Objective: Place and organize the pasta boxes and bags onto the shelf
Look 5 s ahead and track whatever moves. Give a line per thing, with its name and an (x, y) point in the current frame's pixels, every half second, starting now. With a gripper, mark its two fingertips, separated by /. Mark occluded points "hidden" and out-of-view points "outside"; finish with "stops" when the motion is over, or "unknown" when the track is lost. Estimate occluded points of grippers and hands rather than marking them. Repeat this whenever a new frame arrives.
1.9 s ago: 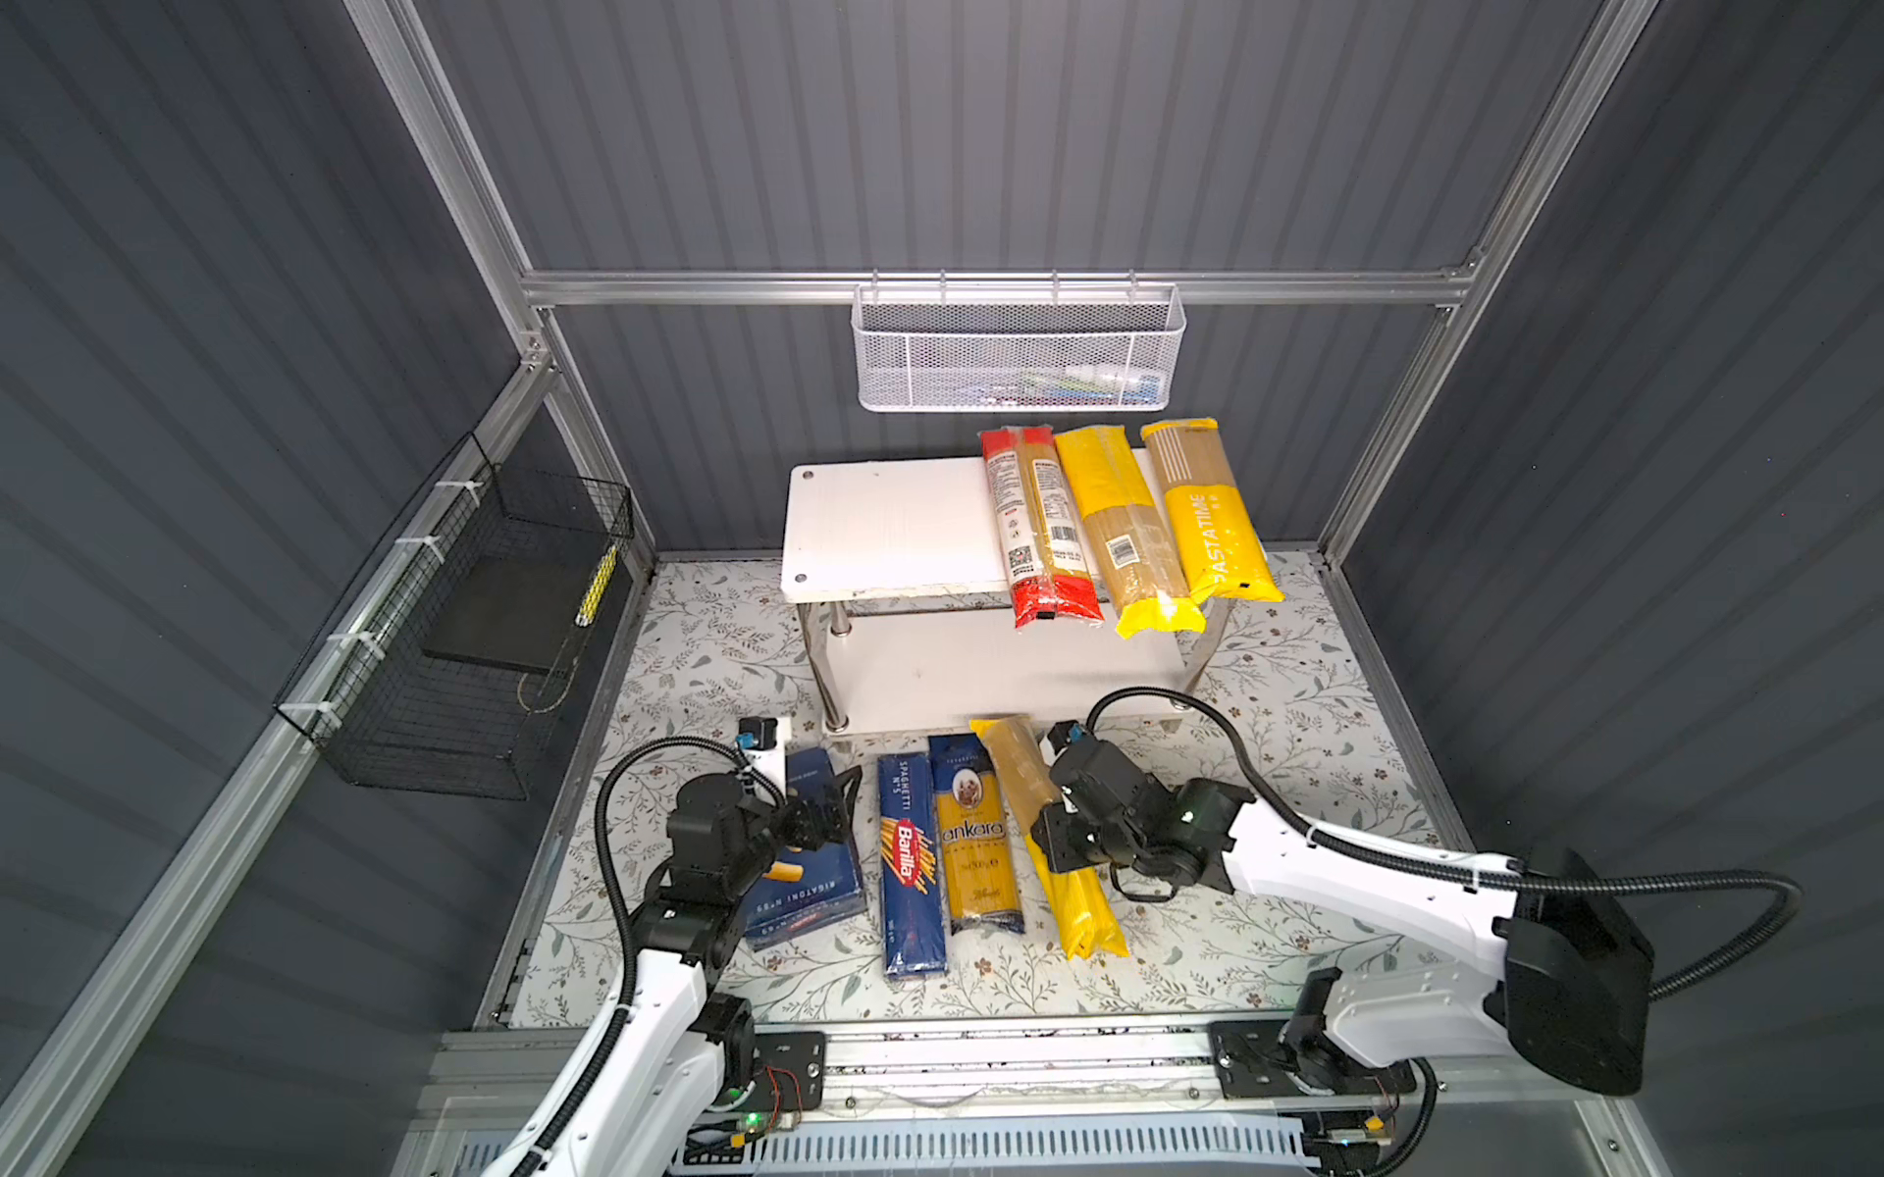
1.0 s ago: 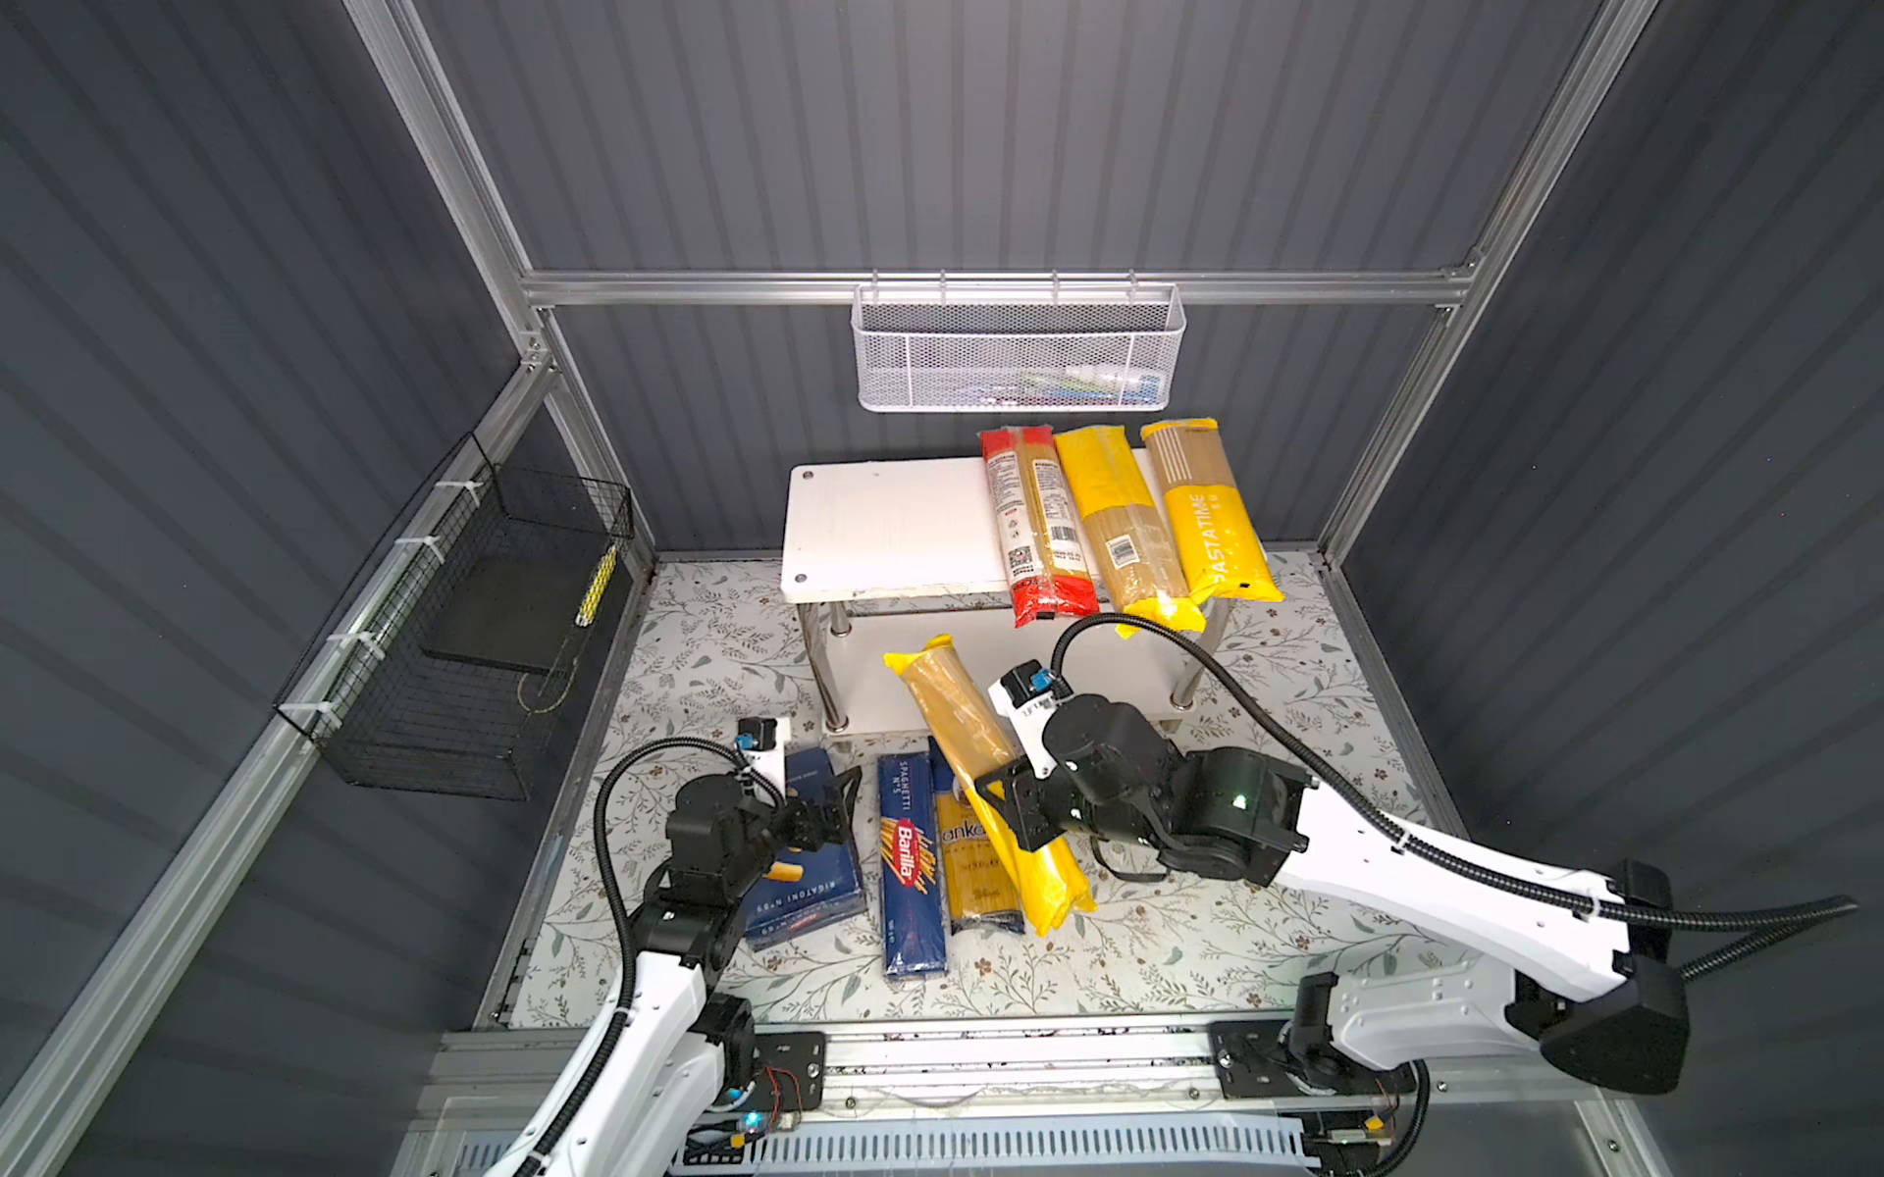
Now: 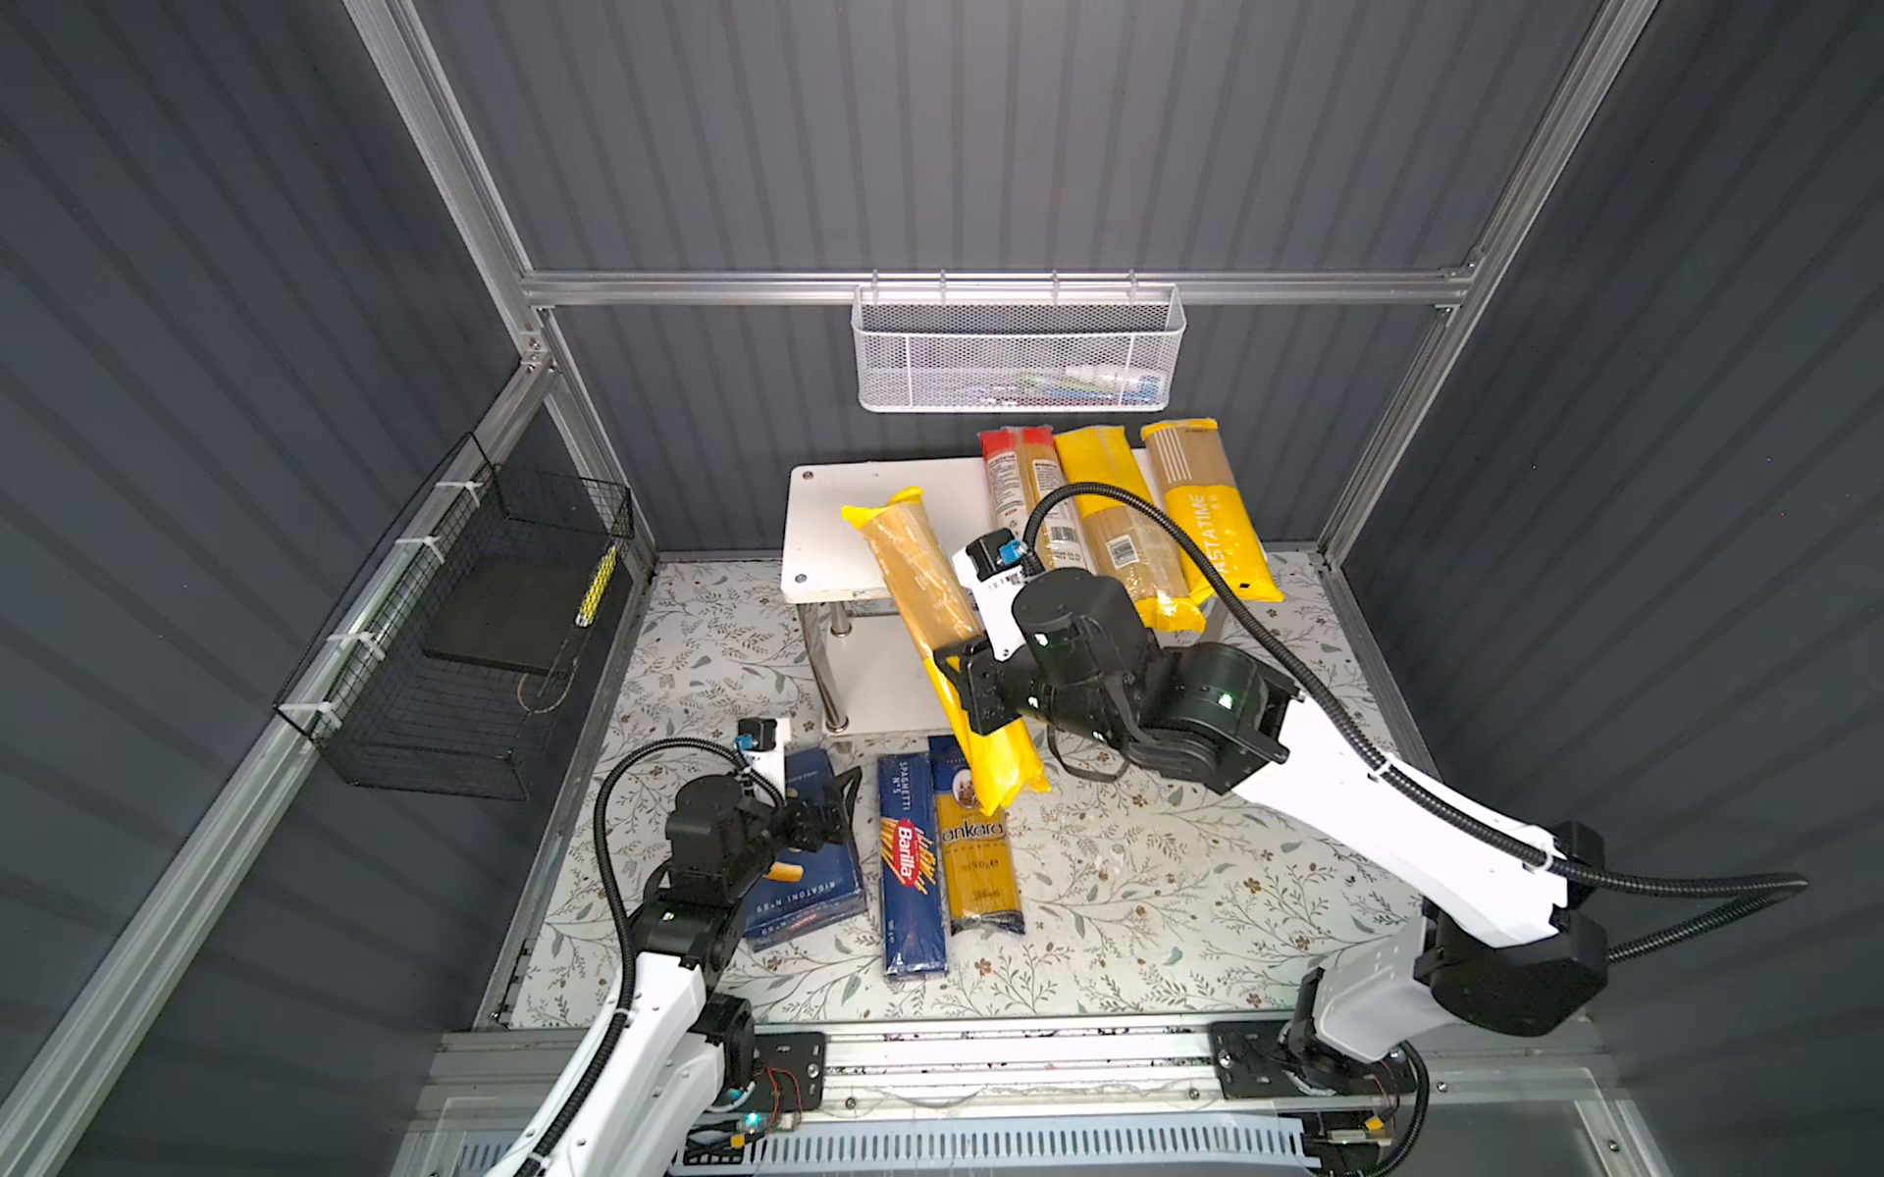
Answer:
yellow spaghetti bag: (945, 653) (940, 590) (934, 528) (943, 506) (955, 496) (960, 489) (950, 536) stops
robot's right gripper: (937, 655)/(956, 646) (921, 572)/(941, 566) (920, 518)/(940, 514) (931, 506)/(950, 502) (943, 495)/(962, 494) (945, 493)/(963, 493) (938, 451)/(979, 455) (967, 518)/(1006, 507) (958, 654)/(994, 637) (921, 647)/(959, 632) (913, 621)/(951, 608)

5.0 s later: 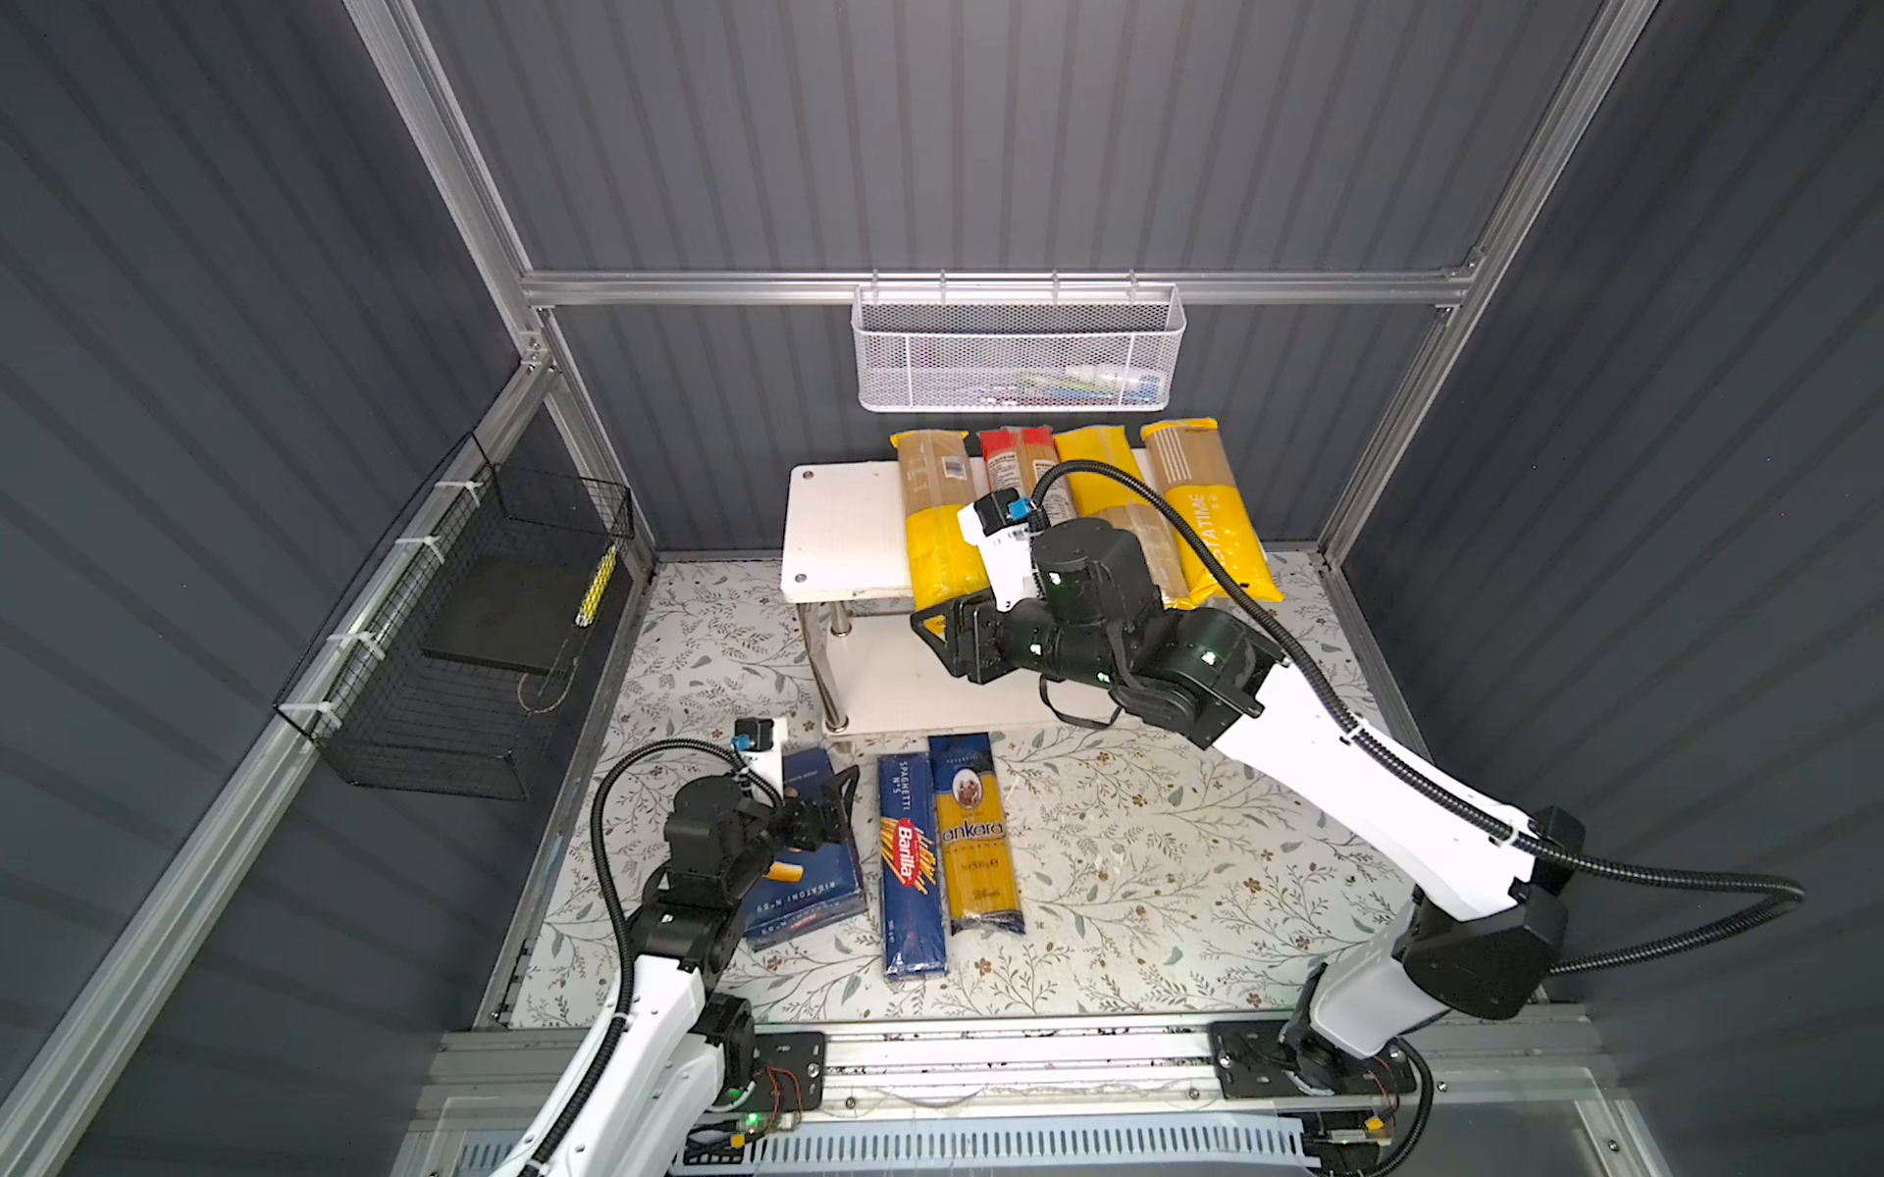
robot's right gripper: (913, 621)/(951, 608) (959, 722)/(1003, 694) (1004, 855)/(1057, 827) (971, 883)/(1034, 856) (953, 892)/(1019, 868) (941, 877)/(1008, 854) (950, 875)/(1016, 854) (995, 916)/(1058, 887) (978, 901)/(1040, 862) (964, 875)/(1026, 844) (966, 864)/(1015, 842)

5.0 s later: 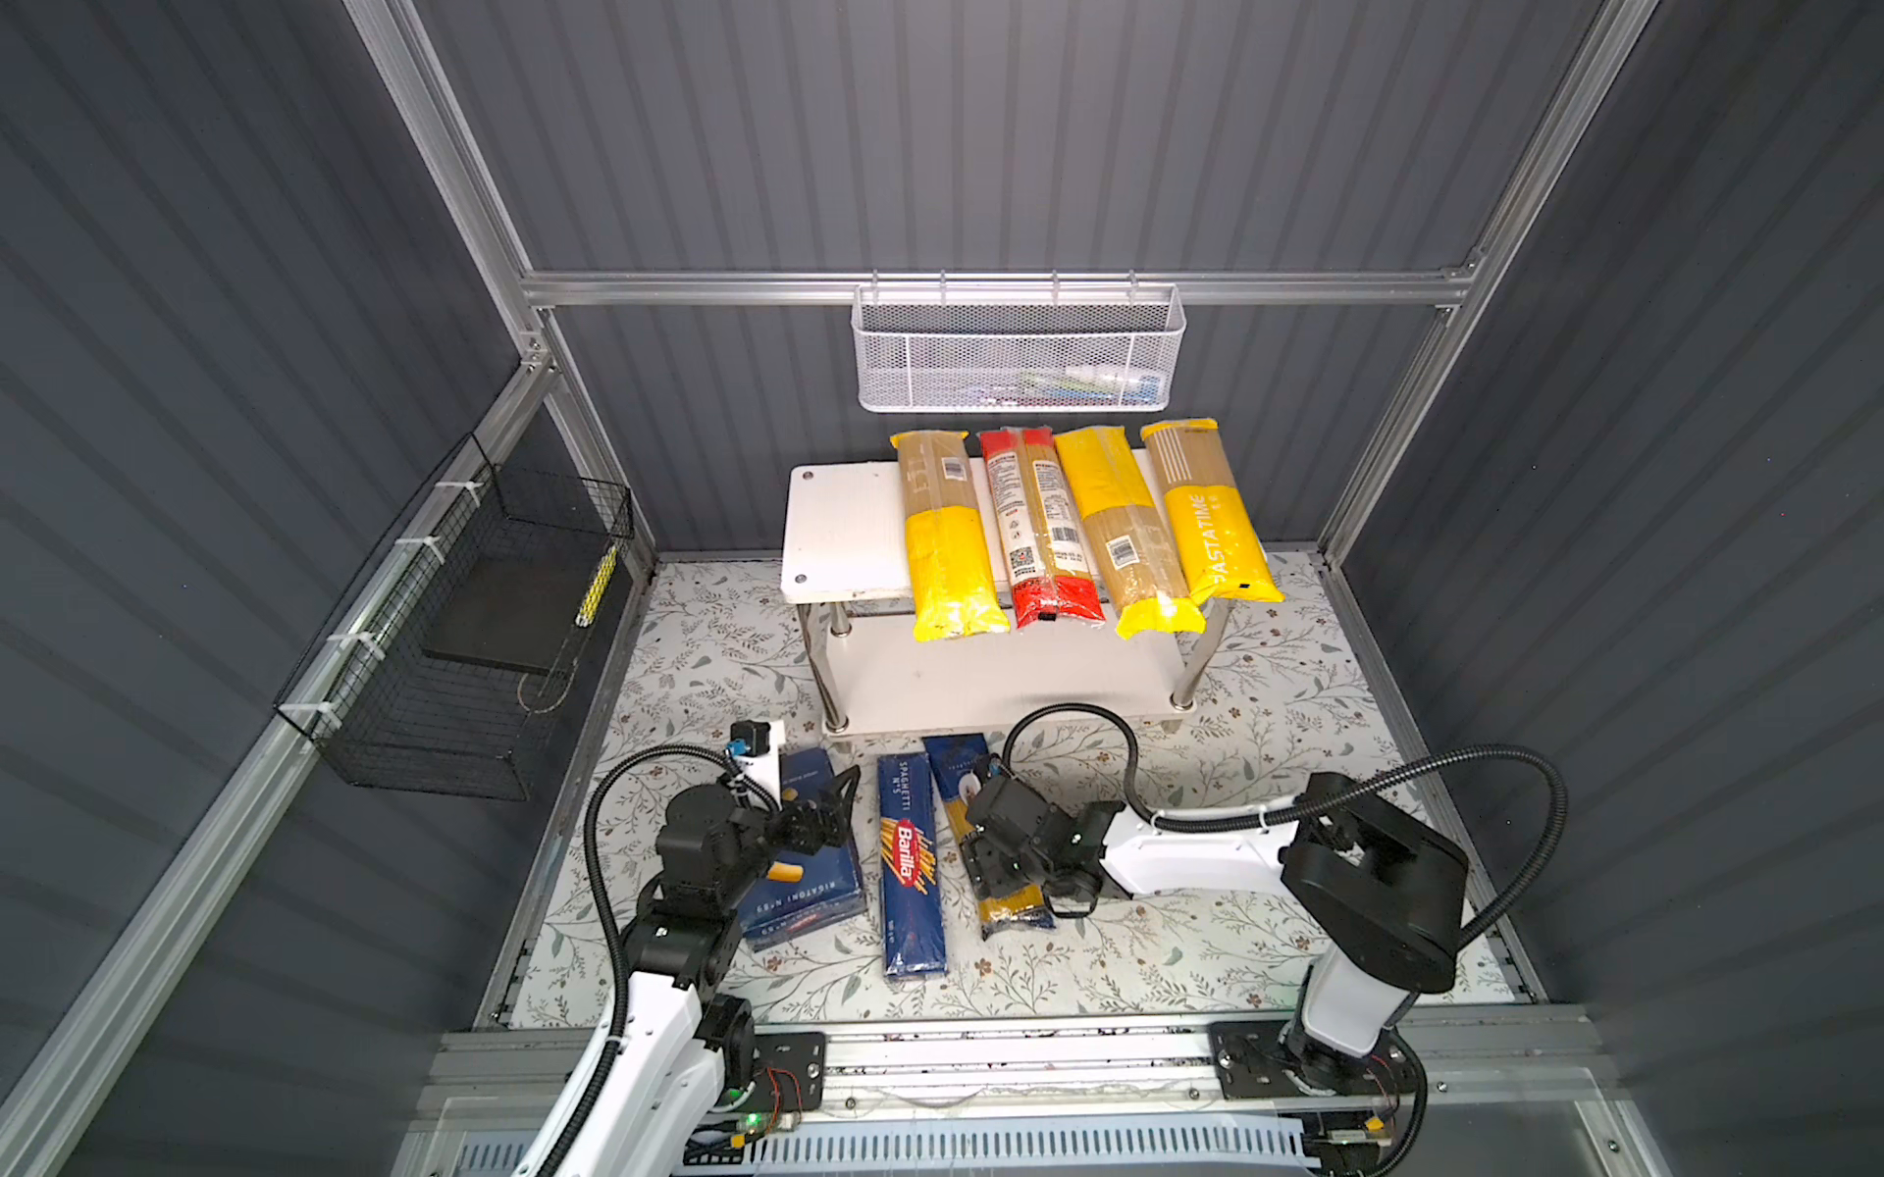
blue and yellow spaghetti bag: (986, 833) (998, 842) (1031, 854) (1053, 857) (1069, 854) (1089, 840) (1109, 825) (1118, 790) (1127, 754) (1136, 717) (1137, 705)
robot's right gripper: (966, 864)/(1015, 842) (993, 872)/(1027, 859) (1035, 881)/(1057, 874) (1056, 882)/(1076, 876) (1072, 880)/(1090, 876) (1089, 866)/(1106, 863) (1108, 850)/(1126, 848) (1127, 798)/(1145, 797) (1138, 772)/(1157, 771) (1136, 737)/(1153, 738) (1137, 725)/(1154, 726)

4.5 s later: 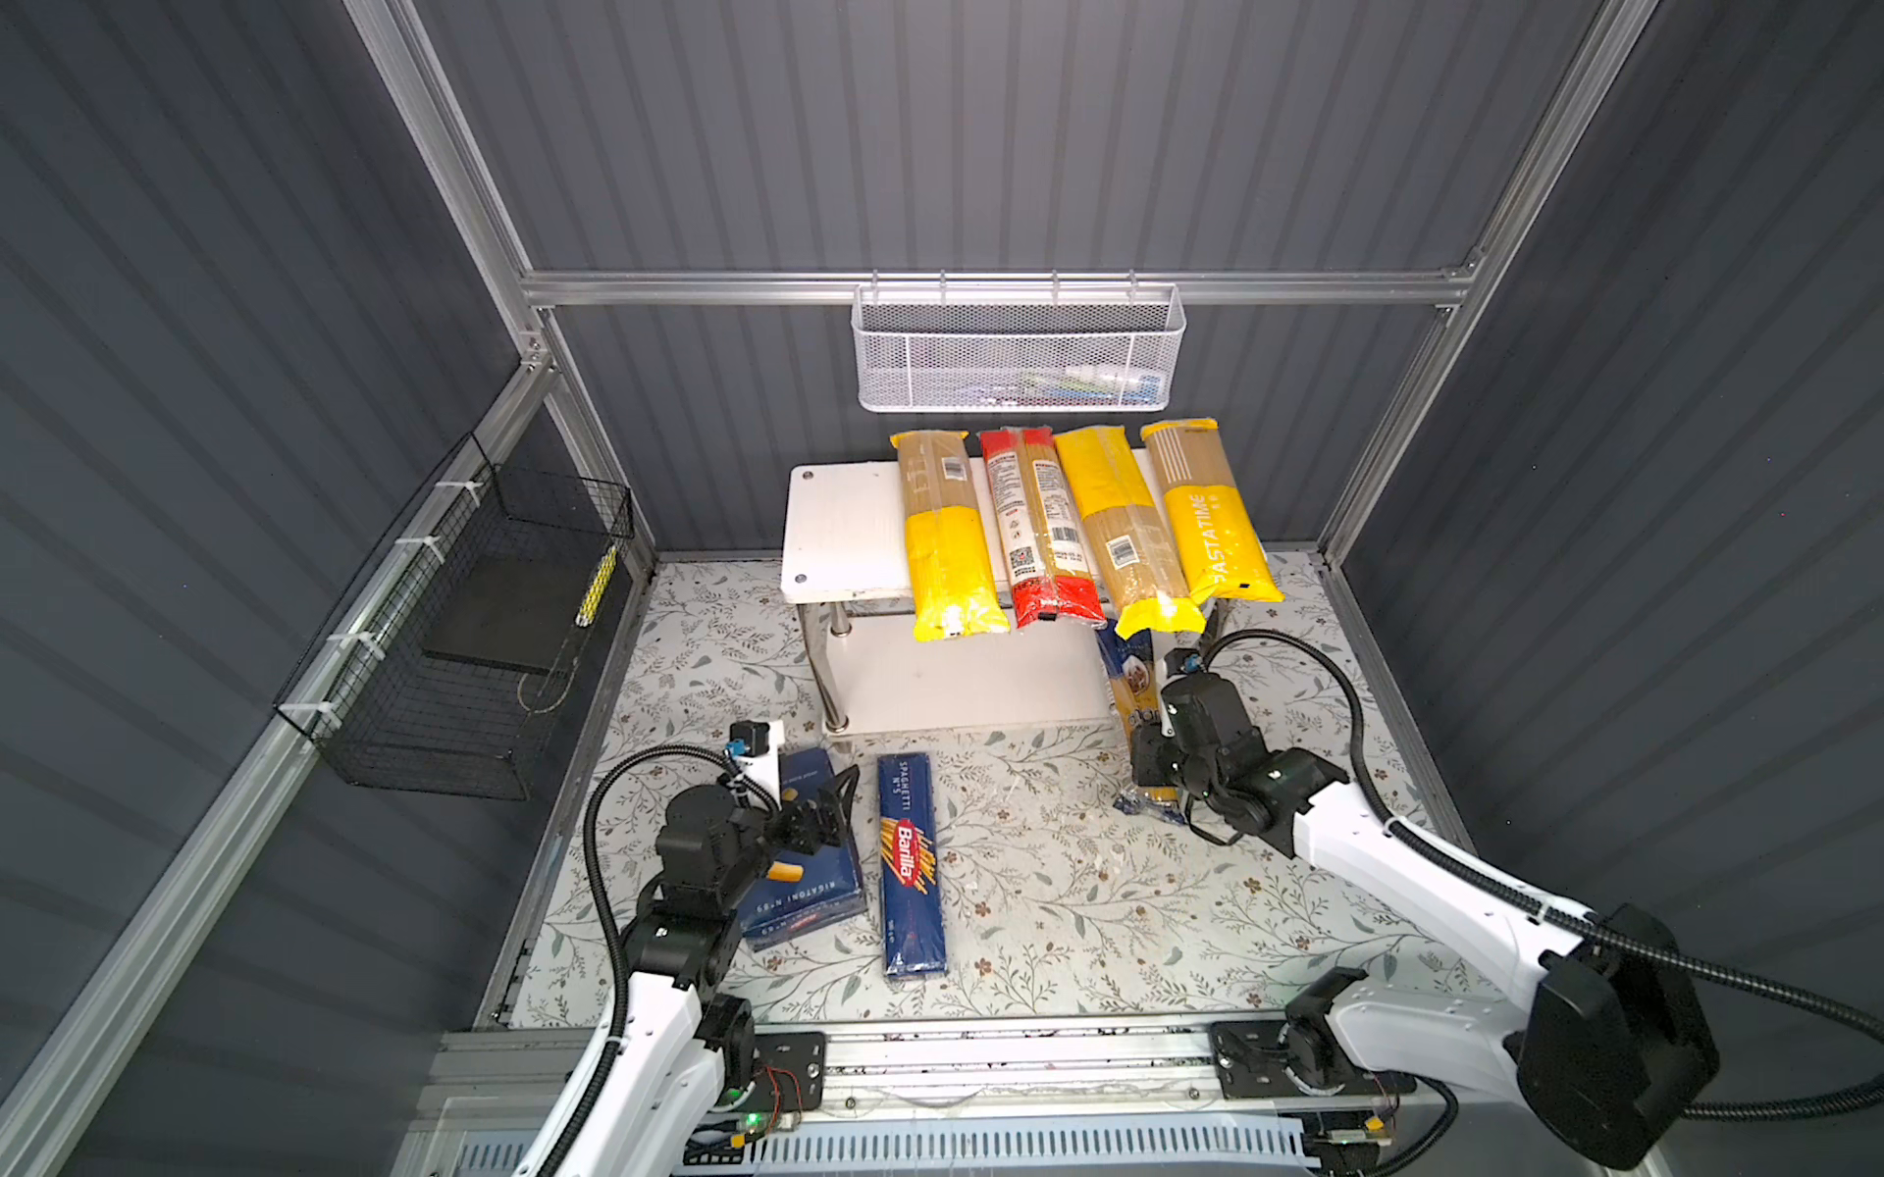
blue and yellow spaghetti bag: (1136, 715) (1138, 704) (1139, 693) (1139, 684) stops
robot's right gripper: (1135, 736)/(1152, 736) (1137, 724)/(1155, 725) (1137, 716)/(1154, 717) (1137, 705)/(1154, 707) (1132, 699)/(1165, 703) (1138, 694)/(1177, 701) (1142, 780)/(1178, 787) (1117, 792)/(1152, 801) (1113, 777)/(1151, 789) (1118, 750)/(1156, 764) (1095, 755)/(1138, 761)

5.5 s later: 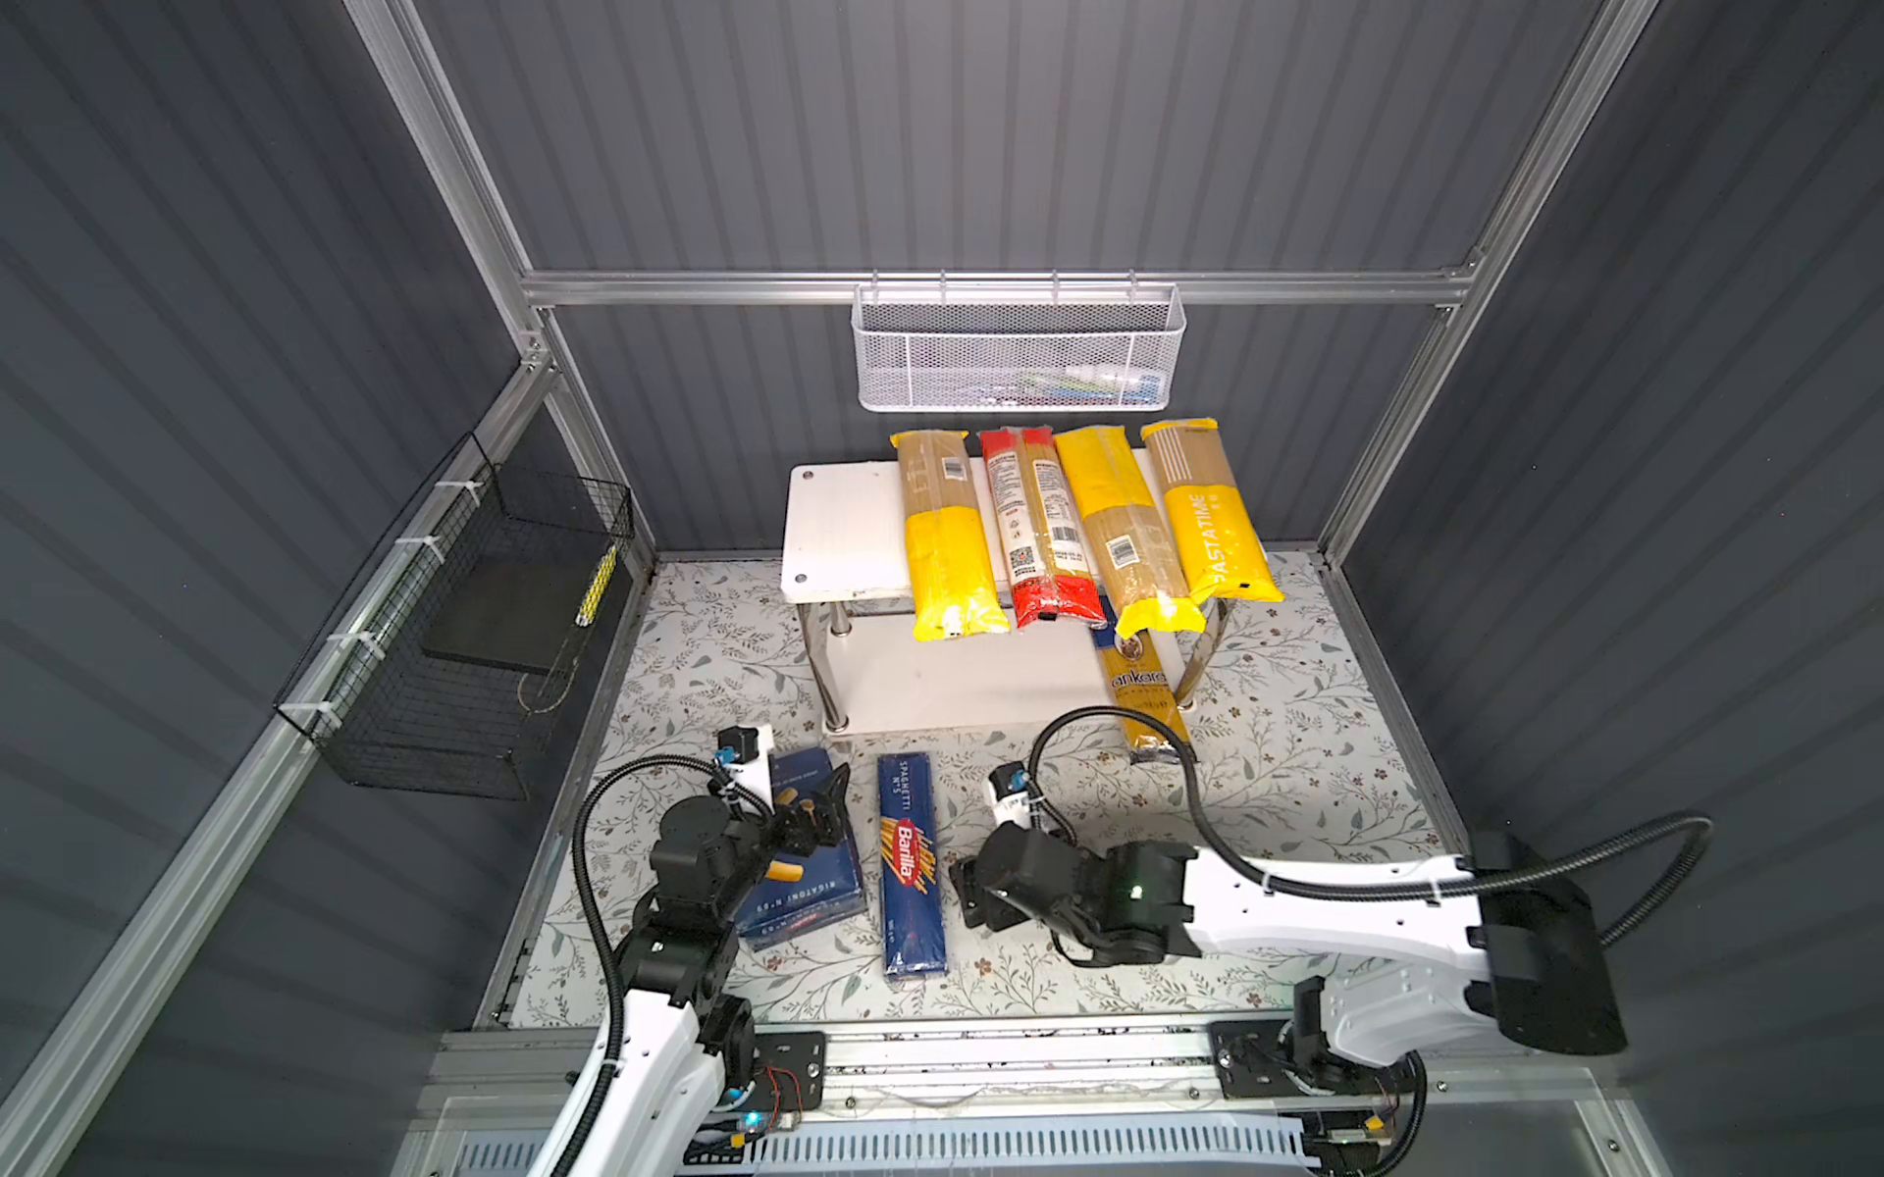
narrow blue Barilla spaghetti box: (910, 862) (910, 862) (913, 862) (918, 864) (924, 865) (921, 865) (922, 865) (929, 866) (952, 867) (974, 846) (1010, 830)
robot's right gripper: (953, 870)/(1017, 850) (873, 898)/(942, 872) (865, 902)/(935, 874) (904, 906)/(975, 873) (898, 911)/(969, 877) (893, 915)/(963, 885) (902, 904)/(952, 883) (921, 899)/(955, 885) (944, 897)/(973, 886) (967, 877)/(994, 868) (1004, 863)/(1031, 854)

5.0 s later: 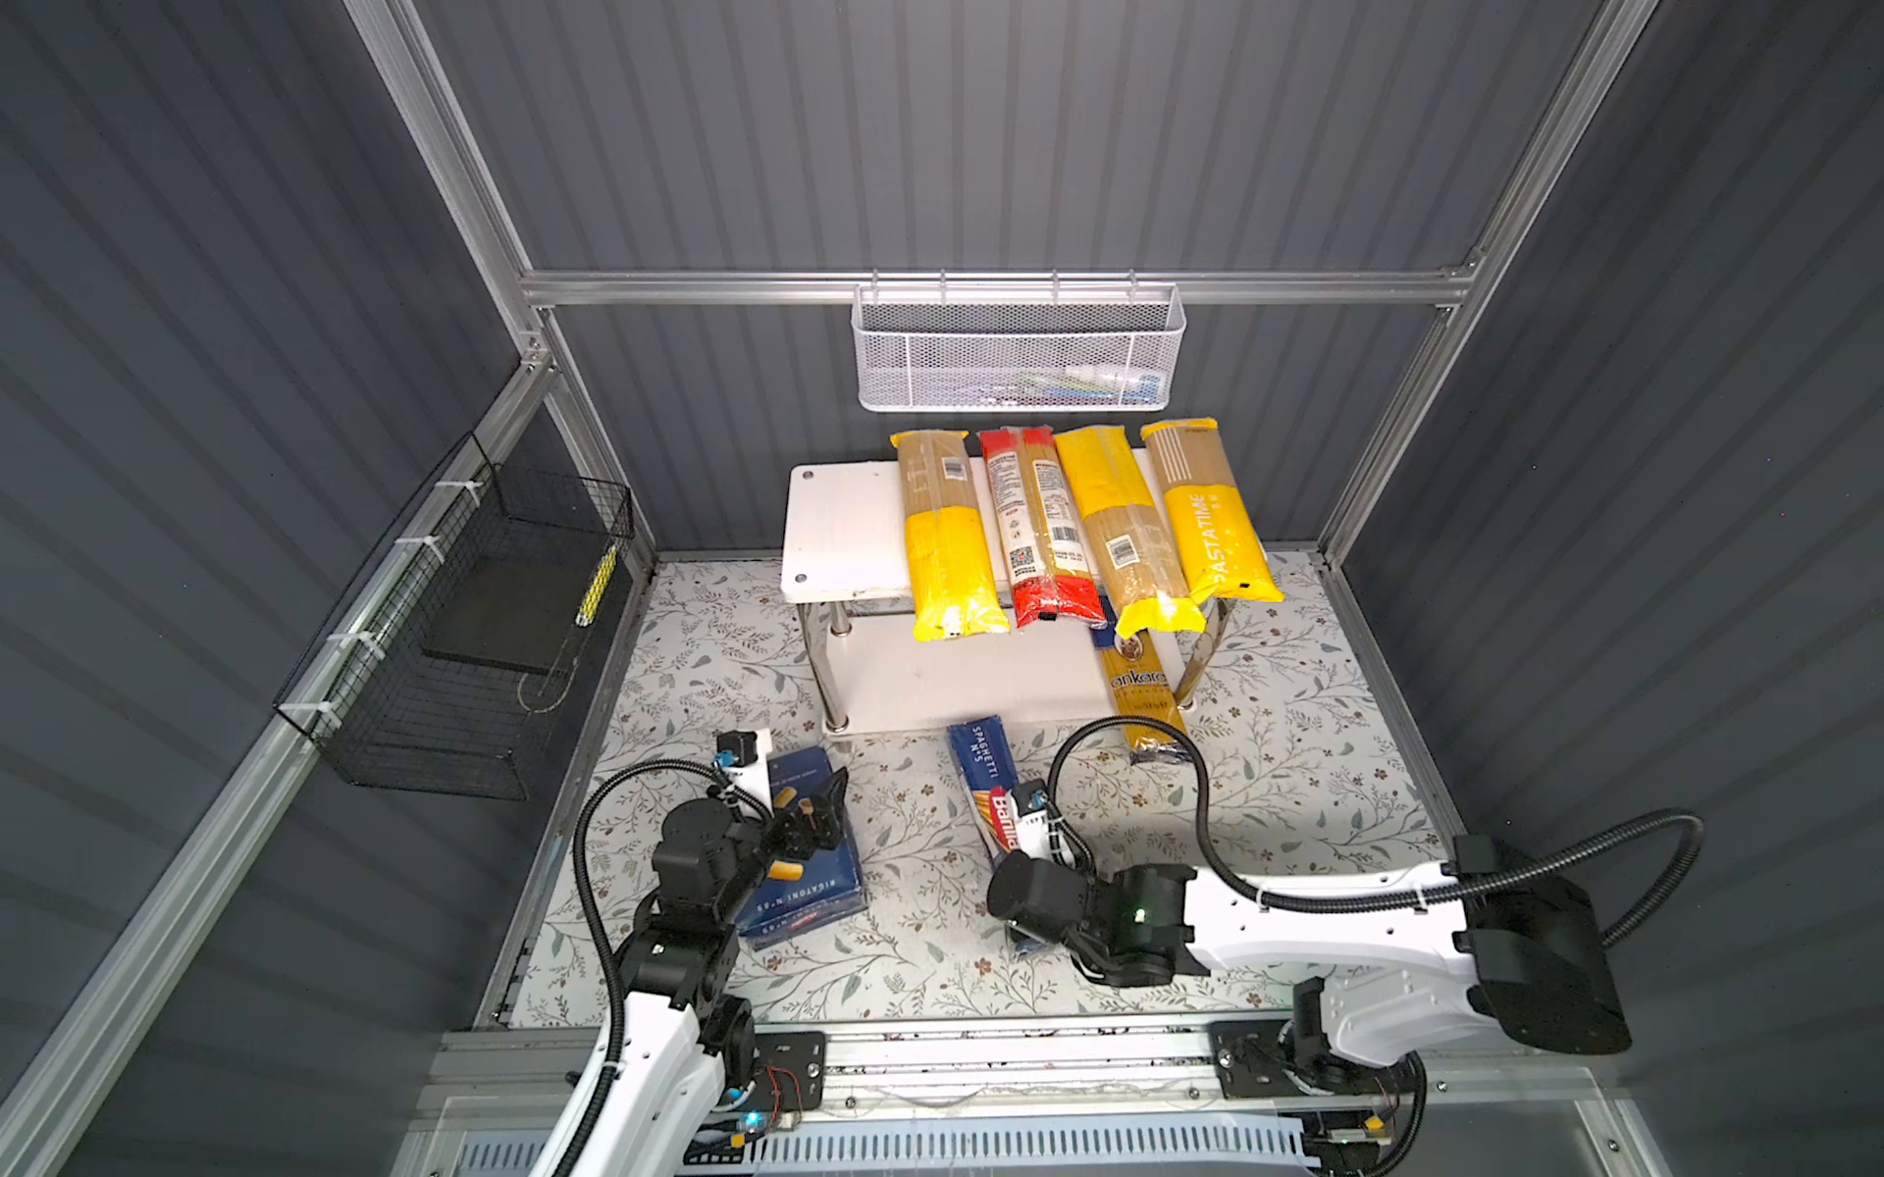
narrow blue Barilla spaghetti box: (1007, 833) (1060, 784) (1106, 739) (1097, 718) (1088, 698) (1079, 679) stops
robot's left gripper: (773, 766)/(845, 773) (773, 766)/(845, 773) (774, 767)/(845, 774) (774, 767)/(845, 774) (776, 768)/(846, 775) (777, 769)/(847, 776) (775, 769)/(846, 775) (760, 770)/(833, 771) (705, 767)/(781, 744) (710, 747)/(780, 726) (728, 732)/(794, 717)
robot's right gripper: (1001, 866)/(1028, 857) (1057, 808)/(1084, 804) (1096, 762)/(1123, 760) (1077, 726)/(1102, 725) (1068, 706)/(1092, 705) (1072, 699)/(1096, 699) (1061, 670)/(1108, 674) (1068, 754)/(1119, 757) (1024, 853)/(1070, 842) (886, 952)/(929, 929) (801, 953)/(844, 928)

